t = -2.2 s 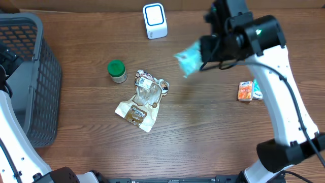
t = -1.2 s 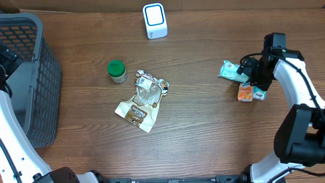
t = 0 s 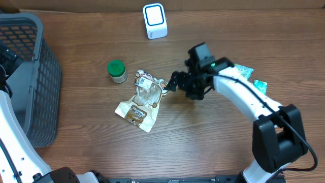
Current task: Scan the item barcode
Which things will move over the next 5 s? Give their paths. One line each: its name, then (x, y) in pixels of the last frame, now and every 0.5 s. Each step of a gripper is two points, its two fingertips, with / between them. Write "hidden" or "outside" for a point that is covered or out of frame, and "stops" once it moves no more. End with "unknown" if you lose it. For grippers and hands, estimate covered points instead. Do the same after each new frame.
beige and brown snack pouch: (143, 101) (143, 101) (141, 100) (138, 99) (131, 91) (125, 87) (119, 85) (132, 95) (148, 95) (150, 92) (155, 83)
small jar with green lid: (117, 71) (117, 71) (117, 71) (117, 71) (117, 71) (113, 69) (106, 66) stops
robot's right gripper: (167, 89)/(185, 95) (157, 101)/(171, 107) (155, 102)/(168, 108) (142, 99)/(151, 104) (137, 88)/(145, 94) (132, 81)/(140, 87) (129, 89)/(129, 89) (142, 96)/(143, 96) (163, 94)/(163, 94) (160, 90)/(160, 90) (166, 75)/(166, 75)

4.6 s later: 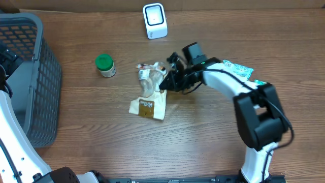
beige and brown snack pouch: (150, 91) (157, 81) (166, 70) (173, 70) (182, 73) (194, 68) (188, 28) (183, 14) (175, 15) (168, 15) (162, 16)
robot's right gripper: (161, 86)/(161, 86) (166, 77)/(166, 77) (175, 67)/(175, 67) (190, 60)/(190, 60) (190, 71)/(190, 71) (197, 64)/(197, 64) (193, 23)/(193, 23) (185, 2)/(185, 2) (175, 5)/(175, 5) (166, 11)/(166, 11) (164, 11)/(164, 11)

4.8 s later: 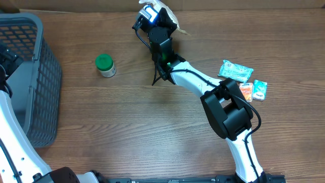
beige and brown snack pouch: (165, 15) (158, 18) (153, 19) hidden (223, 79) (234, 94) (232, 100) stops
robot's left gripper: outside/(9, 58) outside/(9, 58) outside/(9, 58) outside/(9, 58) outside/(9, 58) outside/(9, 58) outside/(9, 58) outside/(9, 58) outside/(9, 58) (14, 68)/(33, 45) (39, 44)/(67, 28)
robot's right gripper: (165, 11)/(165, 11) (162, 12)/(162, 12) (156, 19)/(156, 19) (170, 52)/(170, 52) (231, 69)/(231, 69) (251, 75)/(266, 87) (229, 70)/(247, 82) (216, 73)/(238, 82) (231, 71)/(254, 82) (271, 75)/(289, 94) (270, 75)/(289, 94)

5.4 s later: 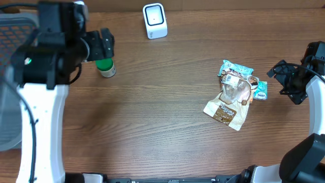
small jar with green lid: (106, 66) (106, 66) (106, 66) (105, 65) (104, 65) (104, 65) (104, 65) (104, 65) (104, 65) (109, 63) (114, 61)
robot's left gripper: (80, 47)/(109, 42) (87, 53)/(112, 50) (95, 55)/(117, 56) (98, 60)/(118, 62) (95, 60)/(115, 62) (93, 50)/(114, 50) (90, 62)/(110, 62) (94, 62)/(113, 62) (97, 66)/(111, 65) (99, 66)/(109, 65) (98, 68)/(109, 67)

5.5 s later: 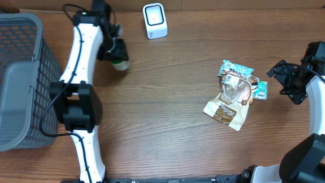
small jar with green lid: (119, 59) (134, 67) (150, 75) (162, 81) stops
robot's left gripper: (115, 59)/(125, 59) (149, 70)/(159, 73) (156, 71)/(164, 78) (157, 77)/(165, 85) (151, 61)/(169, 75) (142, 46)/(145, 46) (140, 45)/(140, 45) (94, 37)/(122, 34) (77, 37)/(107, 33) stops
robot's right gripper: (270, 75)/(289, 94) (270, 75)/(289, 94) (270, 75)/(289, 94) (270, 75)/(289, 94) (270, 75)/(289, 94) (270, 75)/(289, 94) (260, 77)/(277, 96) (216, 76)/(236, 85) (171, 64)/(196, 60) (151, 82)/(168, 66) (153, 83)/(169, 69)

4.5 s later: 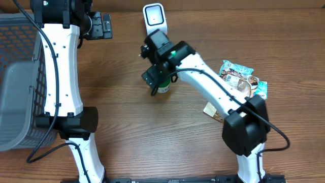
small jar with green lid: (162, 81) (162, 81) (162, 81) (162, 81) (162, 81) (168, 81) (172, 79) (167, 74) (172, 60) (170, 65) (169, 69)
robot's right gripper: (151, 82)/(168, 66) (153, 83)/(169, 69) (155, 85)/(169, 71) (154, 87)/(168, 73) (156, 85)/(166, 77) (159, 80)/(172, 78) (170, 74)/(180, 83) (165, 67)/(174, 78) (171, 53)/(177, 66) (171, 54)/(177, 66) (161, 66)/(171, 75)

